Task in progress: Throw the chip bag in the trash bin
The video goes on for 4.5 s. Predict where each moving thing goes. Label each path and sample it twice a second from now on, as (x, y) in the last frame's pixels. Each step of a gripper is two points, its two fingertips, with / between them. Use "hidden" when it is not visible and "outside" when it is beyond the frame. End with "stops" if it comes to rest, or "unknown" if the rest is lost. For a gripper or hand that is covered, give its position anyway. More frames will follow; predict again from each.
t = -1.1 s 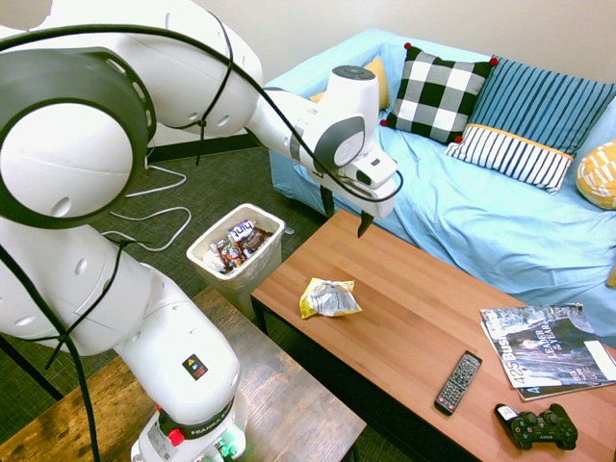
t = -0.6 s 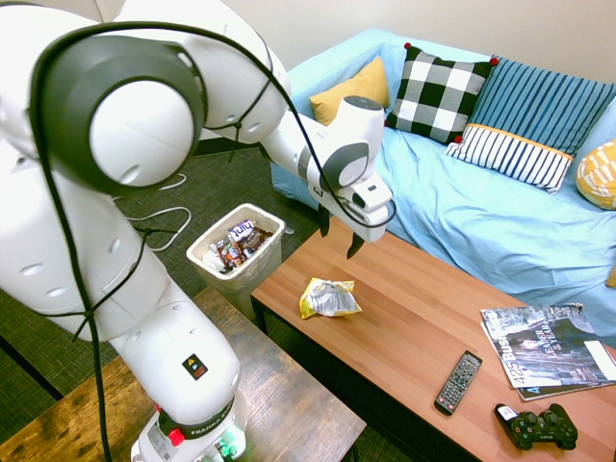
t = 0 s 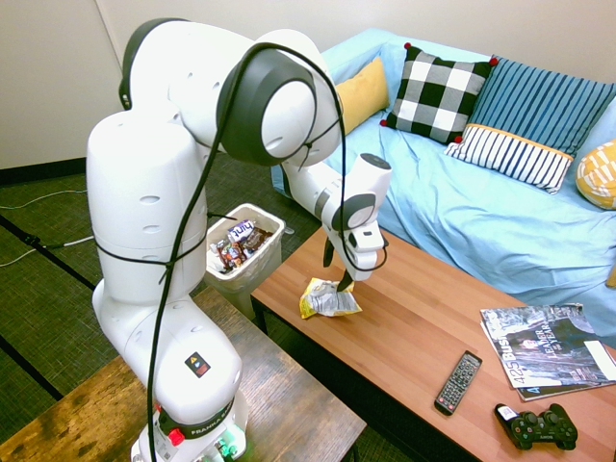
yellow and silver chip bag: (329, 298) (329, 299) (331, 300) (336, 302) (339, 294) (316, 247) (264, 207) (246, 206) (242, 217) (239, 228)
gripper: (340, 288)/(328, 265) (339, 302)/(328, 280) (342, 303)/(332, 281) (340, 297)/(334, 285) (339, 291)/(337, 286) (325, 245)/(325, 245) (267, 191)/(267, 191) (222, 191)/(222, 191) (222, 202)/(222, 202) (226, 205)/(221, 204)

